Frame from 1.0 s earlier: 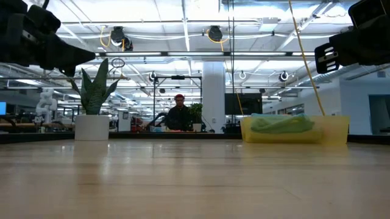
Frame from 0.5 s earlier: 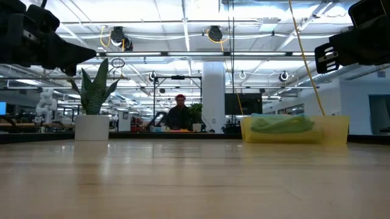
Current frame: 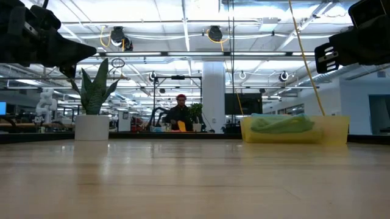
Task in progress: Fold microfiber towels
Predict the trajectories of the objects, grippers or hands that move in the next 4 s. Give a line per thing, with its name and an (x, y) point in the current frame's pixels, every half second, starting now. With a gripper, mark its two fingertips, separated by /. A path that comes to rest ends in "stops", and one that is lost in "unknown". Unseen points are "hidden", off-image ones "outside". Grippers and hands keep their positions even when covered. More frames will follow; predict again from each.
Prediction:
robot's right gripper: (333, 65)/(333, 66) (324, 39)/(324, 39) (311, 62)/(311, 62) (309, 69)/(309, 69) stops

